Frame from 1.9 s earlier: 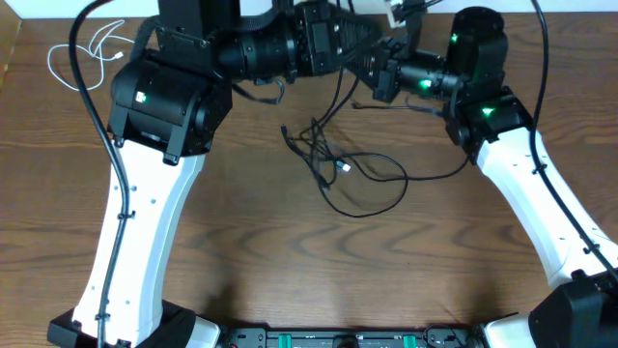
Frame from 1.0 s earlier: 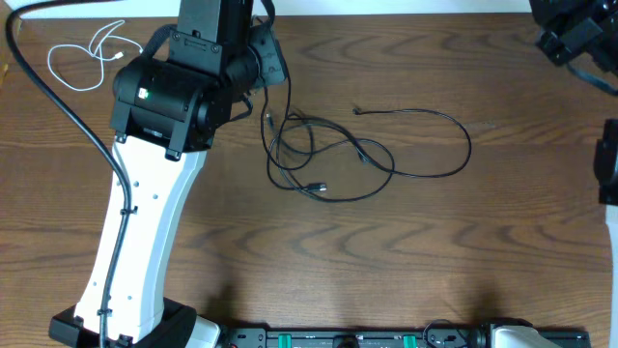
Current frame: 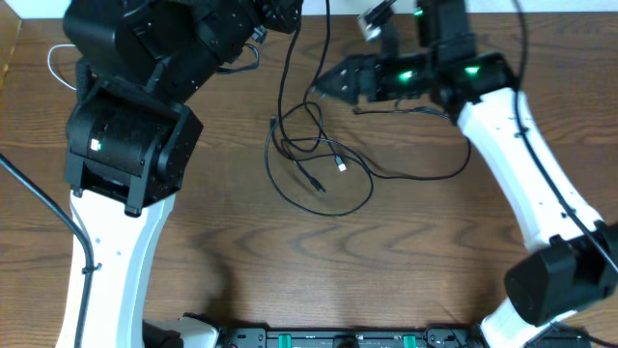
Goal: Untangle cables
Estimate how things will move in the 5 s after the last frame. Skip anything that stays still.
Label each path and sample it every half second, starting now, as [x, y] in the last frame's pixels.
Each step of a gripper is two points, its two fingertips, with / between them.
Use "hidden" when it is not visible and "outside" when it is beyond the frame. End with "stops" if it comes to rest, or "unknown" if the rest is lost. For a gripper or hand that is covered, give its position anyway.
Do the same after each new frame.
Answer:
long black cable: [309, 126] [309, 126] [304, 130] [309, 102] [290, 110] [270, 118] [259, 119] [253, 117] [257, 122] [260, 137] [272, 142]
short black cable: [388, 143] [388, 147] [388, 155] [415, 159] [401, 162] [387, 165] [384, 160] [389, 149] [430, 112] [502, 103] [493, 130]
robot's right gripper: [315, 89]/[338, 89] [307, 128]/[343, 125] [333, 150]/[336, 150] [374, 129]/[375, 129] [424, 104]/[426, 105] [356, 124]/[382, 121] [303, 155]/[329, 145] [312, 142]/[312, 142] [487, 11]/[487, 11] [530, 27]/[530, 27] [495, 60]/[495, 60]

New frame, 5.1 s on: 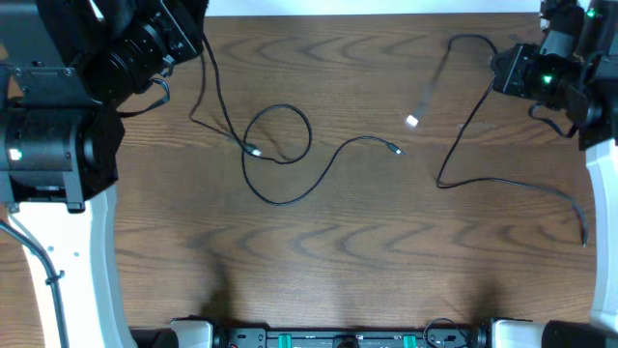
long black cable: [275, 143] [281, 139] [286, 133] [290, 126] [291, 125] [295, 123] [310, 122] [317, 126] [319, 124] [324, 125] [326, 126]
short black cable: [488, 137] [473, 144] [468, 140] stops
robot's left gripper: outside [254, 5]/[256, 5] outside outside outside [233, 42]/[240, 34] [221, 58]/[248, 38] [273, 35]/[300, 26] [298, 45]/[319, 26] [347, 65]/[374, 72] [350, 49]/[377, 62]
robot's right gripper: [493, 62]/[493, 62] [459, 56]/[506, 65] [349, 78]/[375, 45] [277, 61]/[303, 37] [281, 44]/[281, 44] [302, 37]/[302, 37] [326, 17]/[326, 17] [341, 5]/[341, 5] outside outside outside

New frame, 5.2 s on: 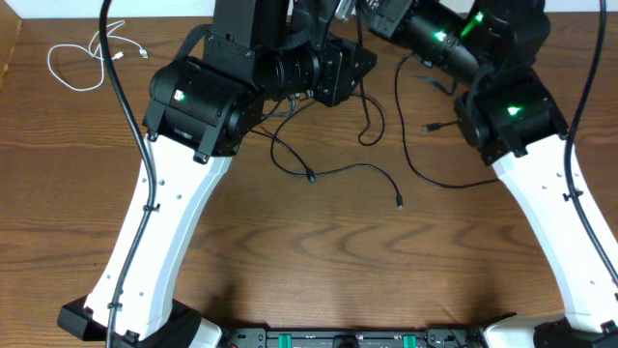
long black cable: [326, 126] [328, 126] [328, 126] [323, 126] [317, 126] [303, 127] [251, 131] [205, 136] [187, 140] [172, 142] [165, 145]
robot's left gripper: [354, 46]/[375, 57] [358, 47]/[377, 57] [368, 48]/[383, 56] [377, 51]/[379, 52] outside outside outside [19, 62]/[21, 61] [1, 109]/[2, 108] outside outside
robot's right gripper: outside outside outside outside [401, 11]/[430, 35] [410, 39]/[451, 61] [409, 44]/[452, 65] [405, 46]/[448, 66] stops

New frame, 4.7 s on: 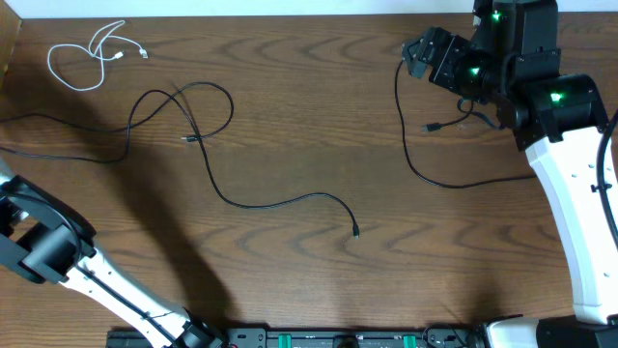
robot's left gripper: outside outside [4, 119]/[20, 109] [24, 150]/[26, 150] [17, 165]/[18, 164] outside outside [126, 102]/[140, 79] [147, 103]/[174, 87] [129, 112]/[154, 91] [129, 114]/[155, 92]
robot's right gripper: [405, 50]/[448, 70] [394, 53]/[438, 72] [391, 55]/[434, 74] [390, 55]/[435, 73] [391, 59]/[435, 76] [392, 65]/[436, 83] [392, 64]/[437, 82] [379, 89]/[426, 98] [356, 156]/[397, 149] [318, 212]/[344, 185] [317, 225]/[330, 205]

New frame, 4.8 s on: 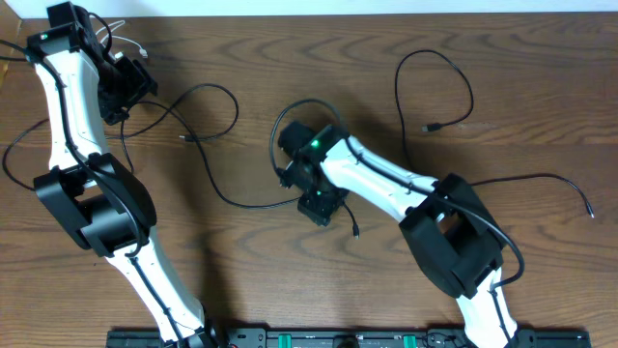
robot's left gripper: [129, 113]/[155, 92] [128, 114]/[156, 92] [129, 115]/[156, 93] [129, 115]/[156, 93] [140, 111]/[167, 89] [172, 112]/[198, 92] [230, 127]/[257, 108] [257, 142]/[284, 132] [235, 154]/[266, 142] [243, 184]/[273, 159] [262, 190]/[284, 169]
robot's right gripper: [315, 222]/[330, 202] [322, 218]/[334, 199] [317, 205]/[334, 178] [329, 209]/[339, 193] [332, 203]/[332, 203] [321, 179]/[321, 179] [326, 141]/[326, 141] [356, 122]/[399, 115] [394, 114]/[440, 115] stops

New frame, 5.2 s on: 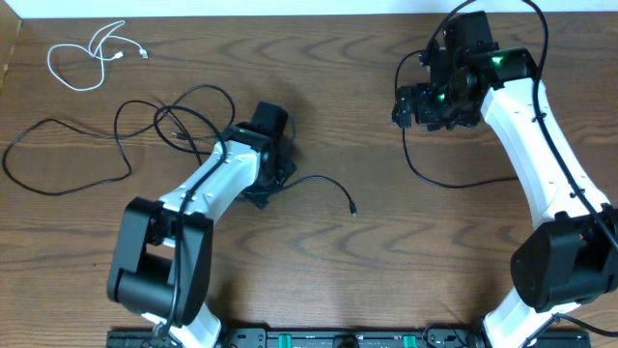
long black cable: [162, 148] [162, 148] [162, 151] [170, 145] [170, 145] [170, 145] [170, 145] [170, 145] [172, 145] [177, 146] [179, 147]
robot's left gripper: [265, 198]/[284, 177] [274, 200]/[282, 189] [307, 180]/[308, 178] [336, 162]/[337, 160] [326, 188]/[353, 164] [340, 178]/[369, 157] [354, 175]/[374, 161] [358, 180]/[375, 168] [370, 177]/[371, 176] [385, 170]/[386, 170] [376, 181]/[378, 181]
robot's right gripper: [394, 116]/[440, 115] [394, 117]/[440, 116] [394, 117]/[440, 116] [394, 118]/[440, 117] [394, 116]/[440, 115] [411, 116]/[457, 118] [409, 116]/[455, 118] stops

